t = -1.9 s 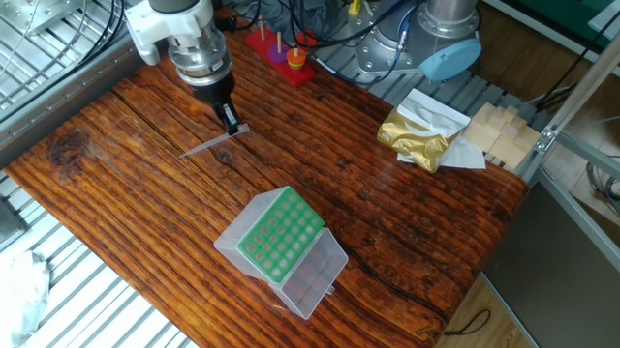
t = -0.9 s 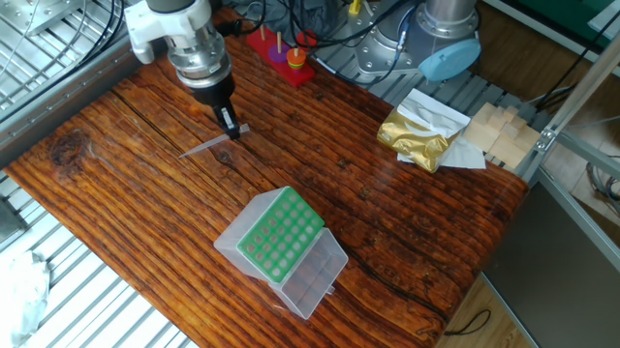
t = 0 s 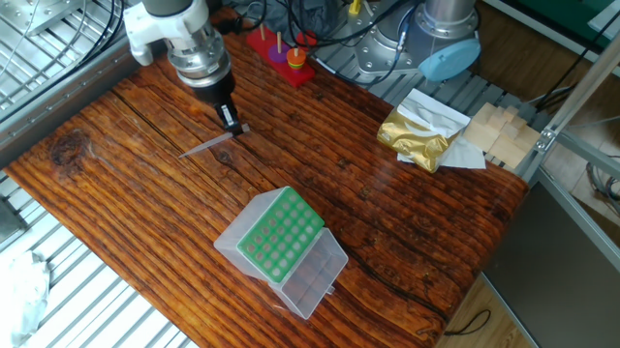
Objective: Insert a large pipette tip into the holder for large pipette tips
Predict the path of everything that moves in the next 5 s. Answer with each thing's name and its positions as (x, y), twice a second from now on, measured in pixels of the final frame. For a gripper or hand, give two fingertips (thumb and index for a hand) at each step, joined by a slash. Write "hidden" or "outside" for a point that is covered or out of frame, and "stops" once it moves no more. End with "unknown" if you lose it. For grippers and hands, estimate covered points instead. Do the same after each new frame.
gripper: (240, 135)/(237, 127) (242, 132)/(238, 123) (241, 131)/(238, 123) (227, 141)/(224, 135) (207, 142)/(207, 142) (199, 140)/(199, 140) (204, 137)/(204, 137) (210, 135)/(210, 135) (214, 135)/(214, 135) (204, 134)/(204, 134) (199, 129)/(199, 128)

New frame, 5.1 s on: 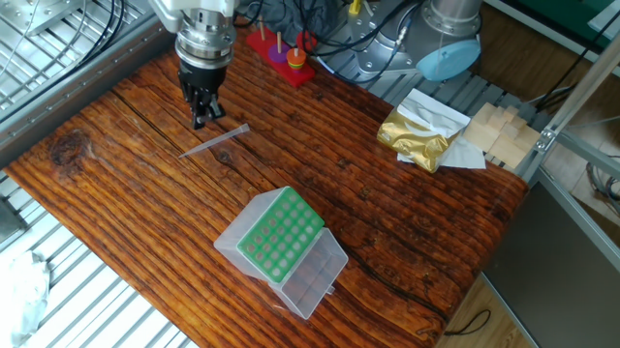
gripper: (199, 128)/(199, 128) (202, 126)/(201, 125) (207, 121)/(207, 121) (217, 110)/(217, 109) (226, 110)/(225, 109) (229, 115)/(229, 115) (226, 122)/(226, 121) (230, 122)/(230, 122) (233, 122)/(233, 121) (236, 125)/(236, 124) (239, 126)/(237, 120)

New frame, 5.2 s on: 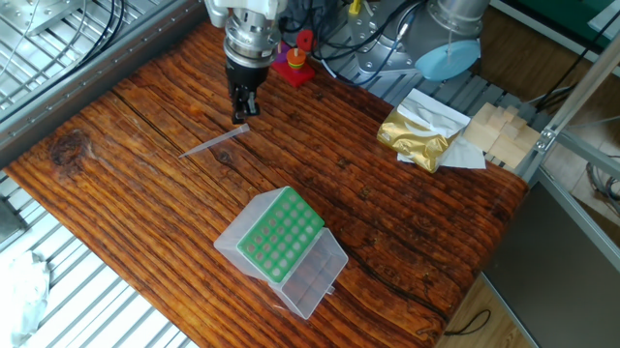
gripper: (239, 127)/(236, 119) (239, 128)/(234, 116) (233, 132)/(228, 122) (226, 136)/(222, 126) (228, 134)/(225, 125) (234, 133)/(230, 123) (237, 137)/(233, 127) stops

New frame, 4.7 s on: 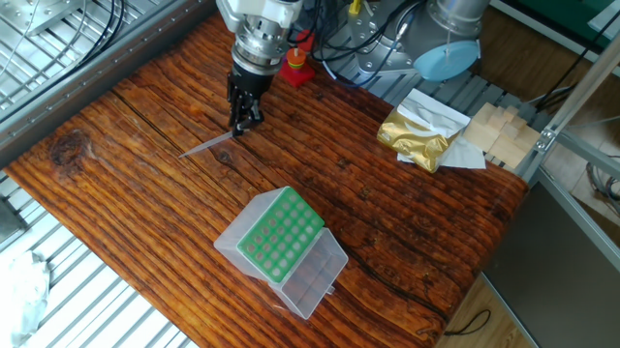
large clear pipette tip: (217, 140) (216, 137) (215, 132) (214, 126) (215, 123) (216, 121) (227, 122) (235, 119) (234, 115) (230, 118) (226, 120)
clear tip box with green rack: (278, 246) (278, 246) (278, 246) (278, 246) (272, 241) (258, 226) stops
human hand: outside outside outside (309, 297)/(315, 305) (303, 291)/(311, 298) (288, 277)/(300, 279) outside outside outside outside outside
gripper: (238, 136)/(234, 126) (237, 134)/(235, 128) (237, 129)/(236, 127) (236, 122)/(235, 121) (234, 115)/(233, 114) (236, 112)/(235, 111) (244, 113)/(244, 113) (253, 109)/(252, 108) (252, 102)/(252, 101) (247, 106)/(247, 106) (243, 109)/(243, 109)

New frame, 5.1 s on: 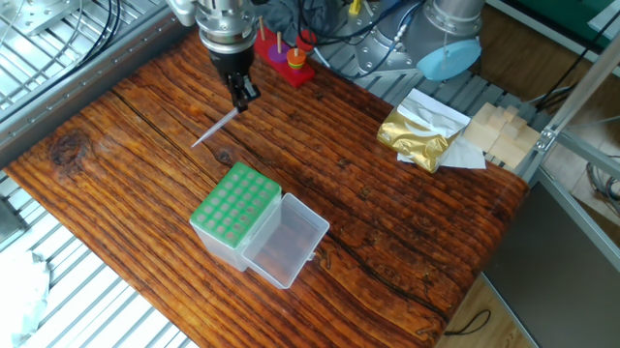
large clear pipette tip: (225, 120) (215, 122) (213, 126) (210, 128) (203, 122) (199, 125) (194, 129) (185, 130) (189, 144) (190, 153) (184, 161)
gripper: (241, 109)/(241, 108) (230, 111)/(230, 111) (228, 117)/(228, 116) (227, 119)/(227, 119) (222, 109)/(222, 109) (223, 110)/(222, 109) (215, 115)/(215, 115) (202, 113)/(202, 113) (207, 125)/(206, 125) (209, 136)/(209, 136) (205, 144)/(205, 144)

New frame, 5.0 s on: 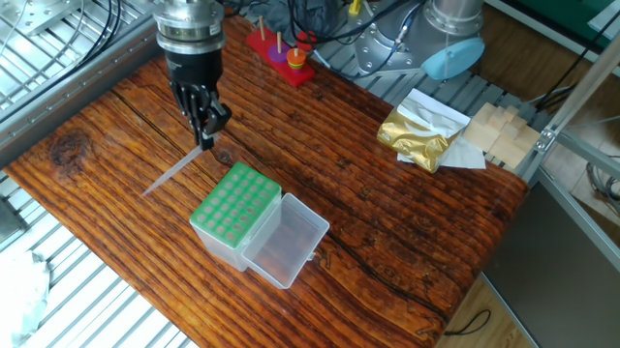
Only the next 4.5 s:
large clear pipette tip: (184, 161) (186, 162) (187, 152) (191, 140) (196, 128) (195, 137) (181, 149) (185, 152) (203, 151) (221, 150)
gripper: (204, 145)/(204, 145) (205, 147)/(205, 147) (207, 131)/(207, 131) (208, 111)/(207, 110) (213, 99)/(213, 99) (221, 105)/(221, 105) (200, 124)/(200, 124) (199, 130)/(199, 130) (211, 128)/(211, 128) (235, 118)/(235, 118)

